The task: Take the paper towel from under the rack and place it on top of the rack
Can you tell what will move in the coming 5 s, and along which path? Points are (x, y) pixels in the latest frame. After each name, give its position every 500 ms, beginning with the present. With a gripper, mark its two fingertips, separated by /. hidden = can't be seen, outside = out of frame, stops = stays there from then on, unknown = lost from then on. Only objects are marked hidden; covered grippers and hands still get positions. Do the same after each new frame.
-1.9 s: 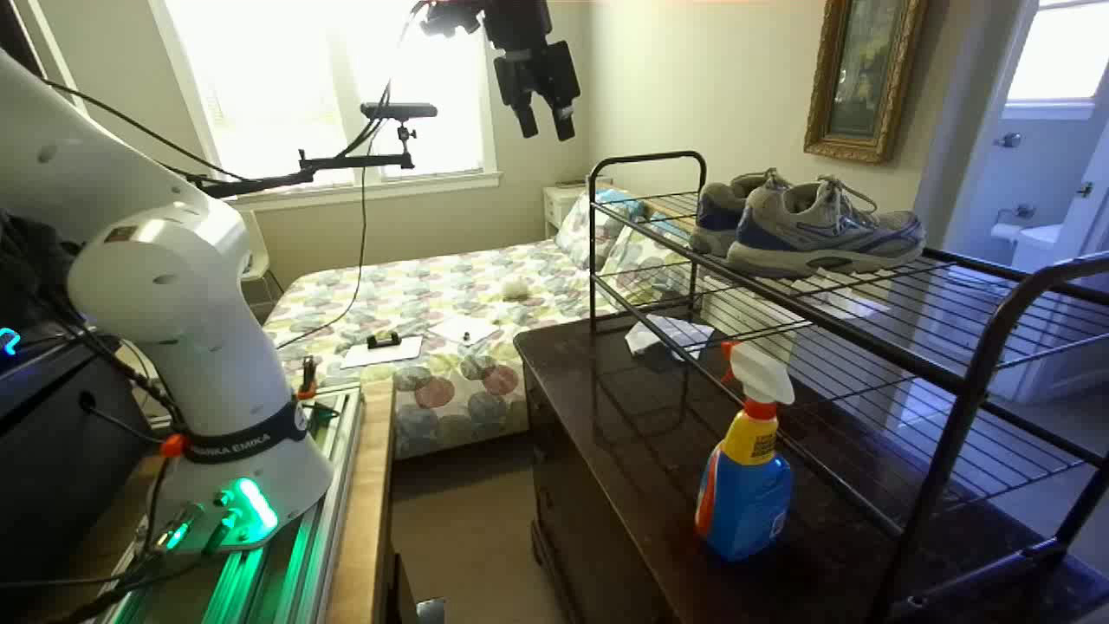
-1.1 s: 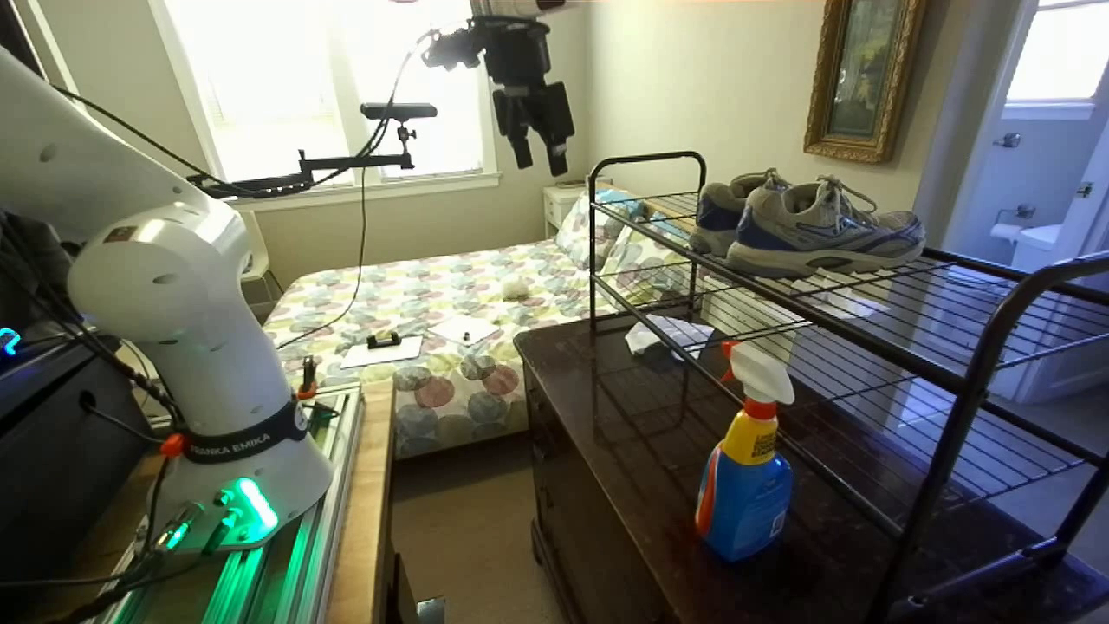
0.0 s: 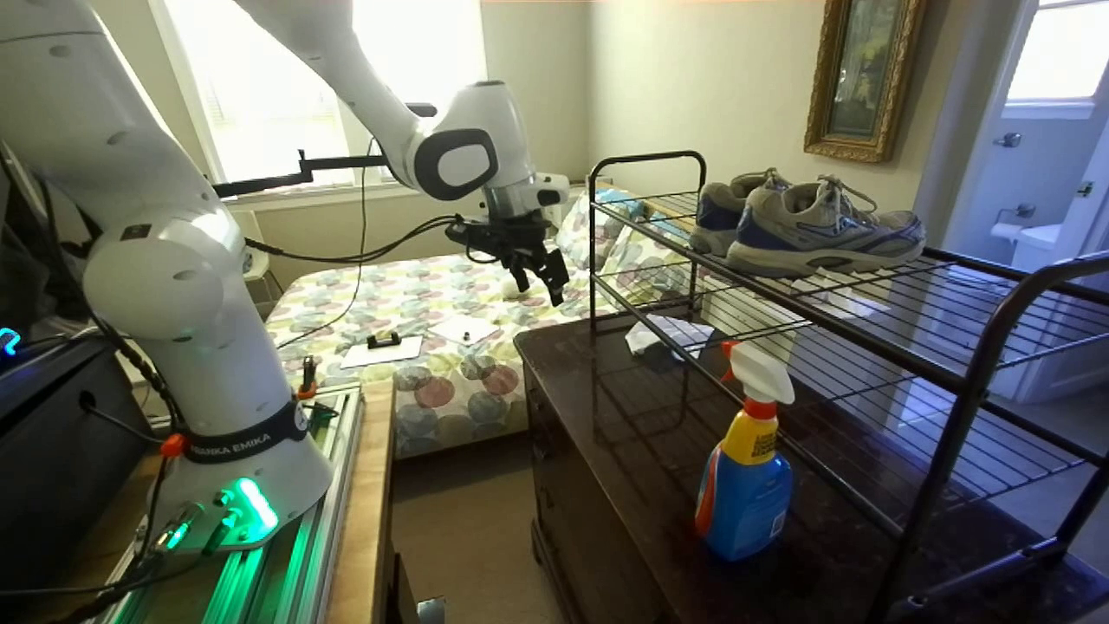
gripper: (558, 303)/(527, 291) (569, 332)/(539, 317) (563, 385)/(535, 367) (573, 377)/(545, 360) (577, 359)/(549, 346) (568, 354)/(539, 344) (579, 350)/(550, 341) (607, 326)/(580, 316) (624, 327)/(598, 315) (626, 340)/(601, 326) (622, 349)/(598, 335)

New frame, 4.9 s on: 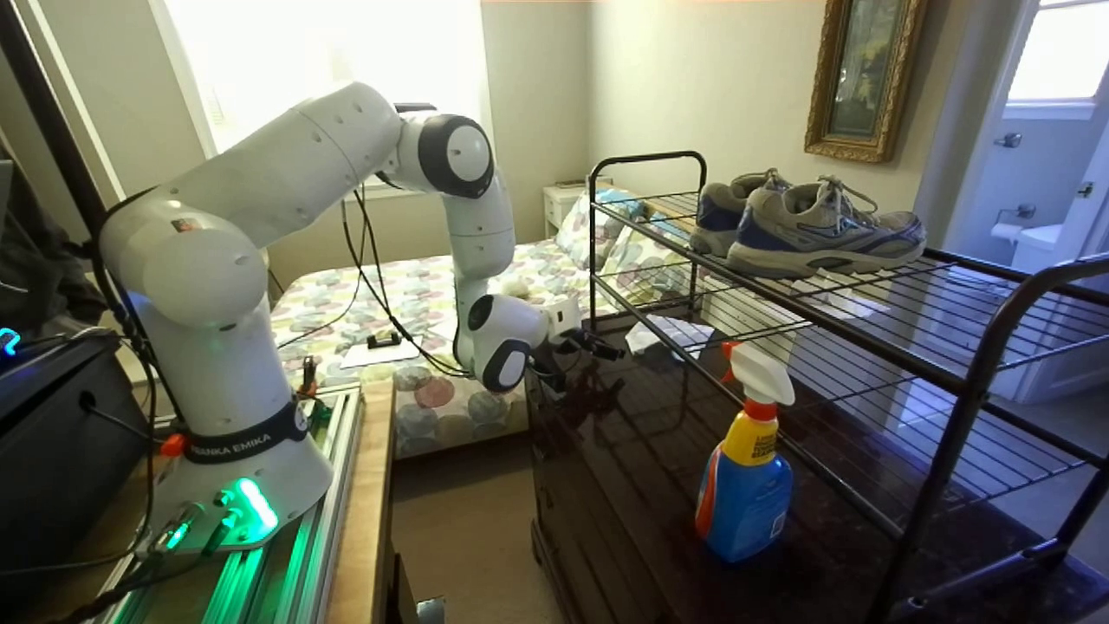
white paper towel: (669, 336) (669, 336) (669, 336) (669, 336) (669, 336) (672, 335) (674, 336) (645, 349) (617, 362) (609, 374) (601, 385)
gripper: (620, 352)/(596, 338) (626, 346)/(602, 331) (640, 349)/(617, 335) (641, 350)/(618, 335) (644, 351)/(621, 335) (646, 346)/(632, 336) (643, 342)/(640, 341) (627, 355)/(627, 355) (581, 372)/(581, 372) (571, 377)/(571, 377) (561, 385)/(561, 385)

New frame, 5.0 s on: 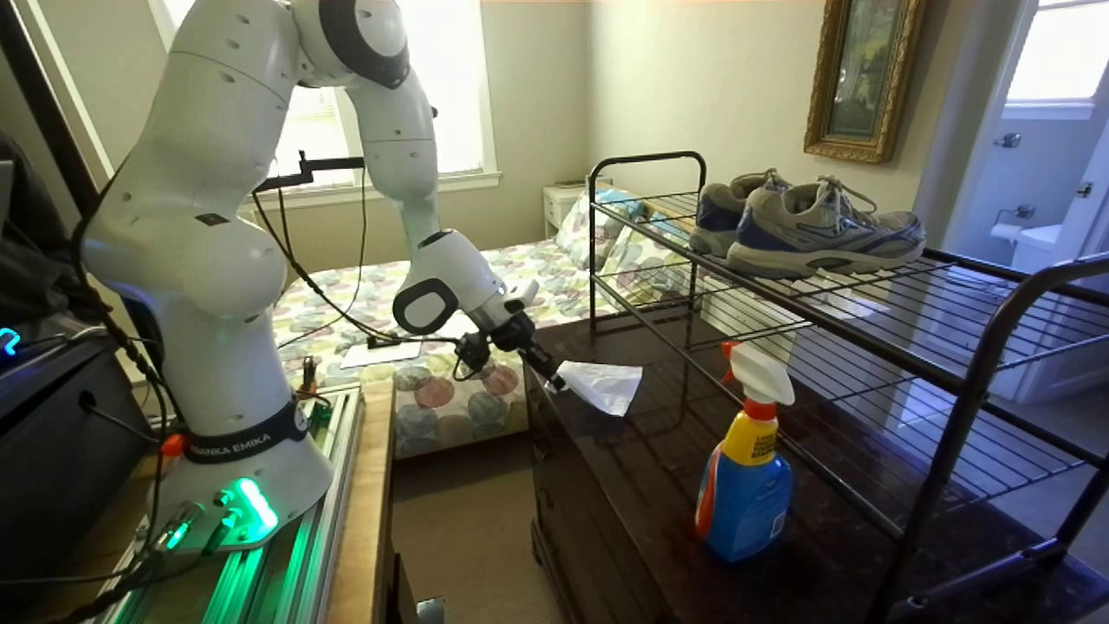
white paper towel: (601, 385) (581, 374) (561, 364) (541, 333) (531, 306) (539, 292) (514, 255) (534, 227) (561, 201) (616, 179) (653, 132)
gripper: (561, 385)/(561, 385) (551, 351)/(551, 351) (539, 345)/(539, 345) (507, 327)/(506, 327) (525, 261)/(525, 261) (515, 268)/(515, 268) (500, 219)/(500, 219) (532, 164)/(532, 164) (556, 160)/(556, 160) (620, 135)/(620, 135) (646, 84)/(646, 84)

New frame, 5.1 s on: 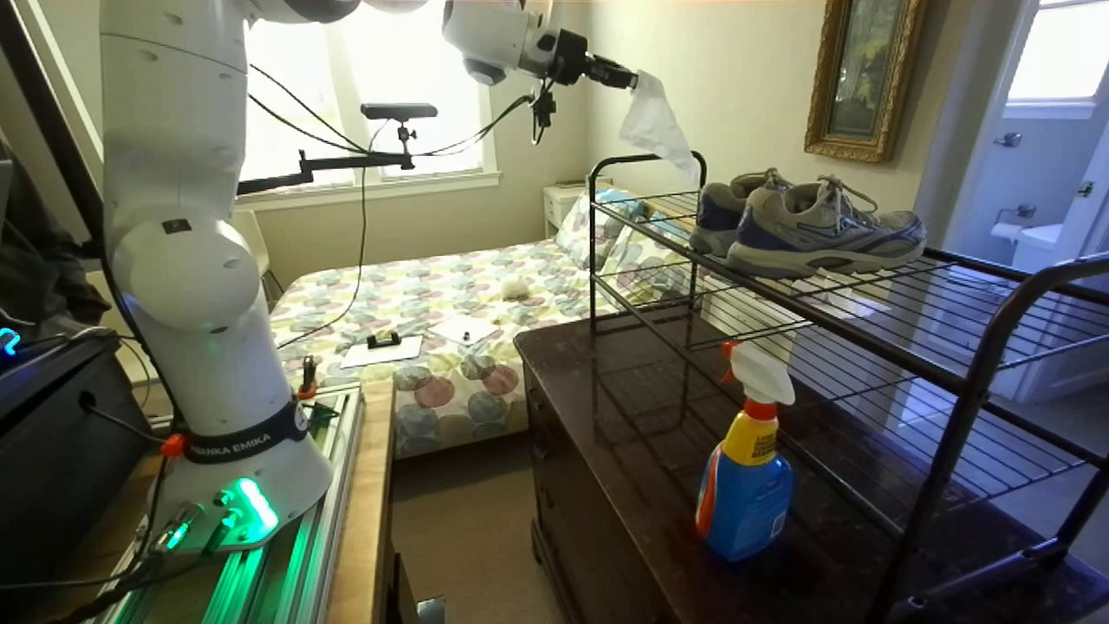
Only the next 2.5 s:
white paper towel: (657, 125) (668, 172) (665, 183) (661, 190) (659, 195) (658, 205)
gripper: (647, 84)/(647, 84) (661, 134)/(661, 134) (648, 200)/(648, 200) (650, 180)/(648, 175) (639, 171)/(640, 158) (640, 158)/(640, 148)

